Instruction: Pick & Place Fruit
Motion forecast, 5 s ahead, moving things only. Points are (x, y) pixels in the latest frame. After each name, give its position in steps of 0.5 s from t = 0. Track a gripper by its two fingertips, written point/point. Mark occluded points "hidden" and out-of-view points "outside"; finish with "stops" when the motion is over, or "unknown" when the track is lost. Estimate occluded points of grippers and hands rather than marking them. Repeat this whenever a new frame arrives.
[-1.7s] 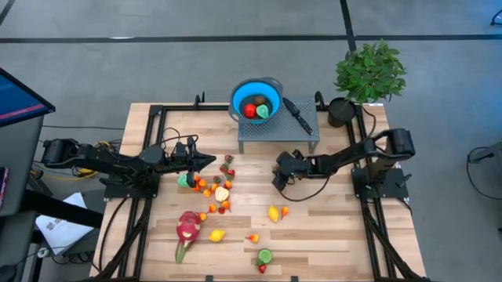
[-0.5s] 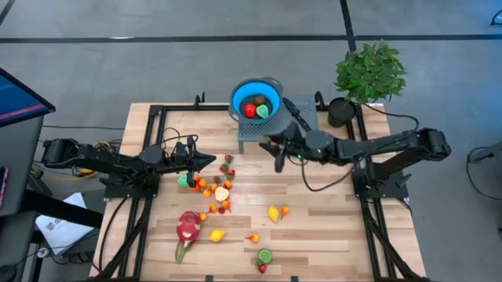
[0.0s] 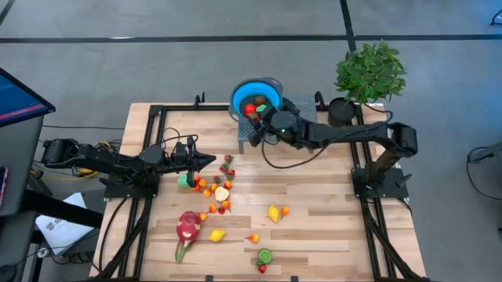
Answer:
robot's right gripper: (249, 118)/(254, 114) (256, 109)/(262, 105) (254, 110)/(265, 103) (250, 117)/(259, 110) (266, 138)/(266, 138) (293, 166)/(293, 166) (298, 198)/(298, 197) (293, 204)/(293, 204) (289, 209)/(288, 203) (290, 214)/(288, 198) (290, 214)/(287, 198)

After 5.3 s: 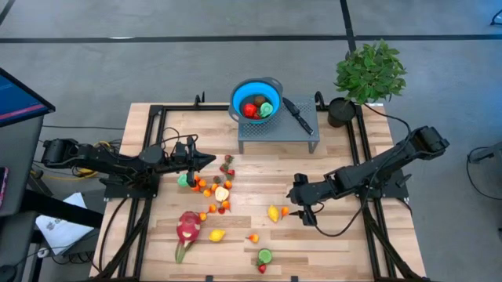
small orange pear: (285, 211) (285, 211) (285, 211) (285, 211) (285, 211) (286, 212) (288, 211) (284, 200) (274, 180) (269, 156) (270, 136)
robot's right gripper: (290, 214)/(287, 198) (286, 212)/(284, 196) (286, 213)/(284, 197) (288, 220)/(285, 205) (285, 222)/(283, 207) (285, 218)/(283, 208) (289, 214)/(289, 209) (286, 209)/(286, 204) (274, 190)/(273, 185) (265, 155)/(267, 150) (268, 138)/(271, 134)

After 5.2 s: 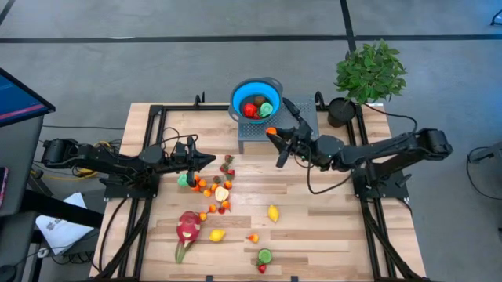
small orange pear: (271, 131) (253, 124) (248, 112) (253, 109) (251, 115) stops
robot's right gripper: (267, 134)/(270, 130) (247, 127)/(250, 123) (246, 112)/(250, 108) (252, 107)/(257, 103) (251, 110)/(261, 102) (253, 122)/(259, 116) (254, 136)/(255, 136) (252, 147)/(252, 147) (262, 157)/(262, 157) (281, 171)/(281, 171) (283, 176)/(283, 176)

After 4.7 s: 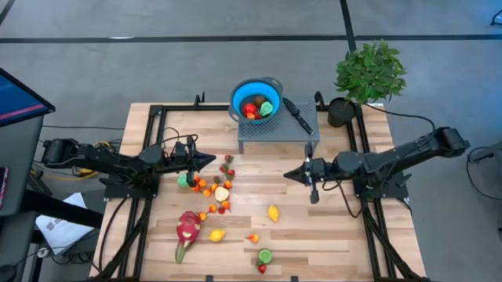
robot's left gripper: (216, 157)/(216, 157) (216, 157)/(216, 157) (216, 157)/(216, 157) (216, 157)/(216, 157) (215, 173)/(215, 173) (213, 179)/(213, 179) (227, 187)/(227, 187) (227, 176)/(227, 177) (225, 168)/(225, 168) (225, 166)/(225, 166) (226, 161)/(226, 161)

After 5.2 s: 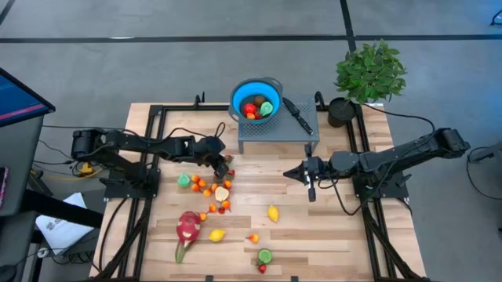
robot's left gripper: (225, 159)/(227, 161) (221, 155)/(230, 165) (219, 157)/(228, 166) (217, 161)/(226, 169) (223, 161)/(231, 170) (225, 164)/(233, 173) (225, 163)/(233, 173) (227, 157)/(234, 166) (225, 158)/(230, 171) (220, 152)/(225, 165) (216, 154)/(220, 168)

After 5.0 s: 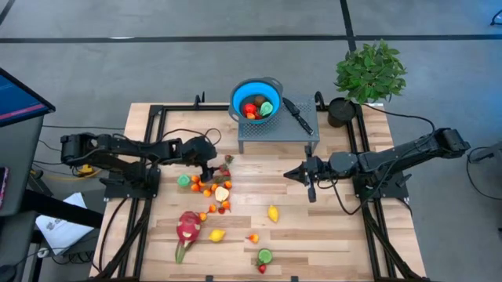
strawberry: (224, 168) (224, 168) (224, 168) (224, 168) (224, 168) (225, 167) (226, 162) (222, 148) (218, 131) (227, 117) (245, 99)
robot's left gripper: (216, 154)/(220, 168) (216, 160)/(218, 174) (222, 163)/(225, 177) (223, 164)/(225, 175) (223, 166)/(225, 173) (223, 166)/(225, 172) (225, 162)/(226, 168) (223, 145)/(225, 151) (218, 126)/(222, 133) (230, 114)/(234, 121) (248, 95)/(253, 101)

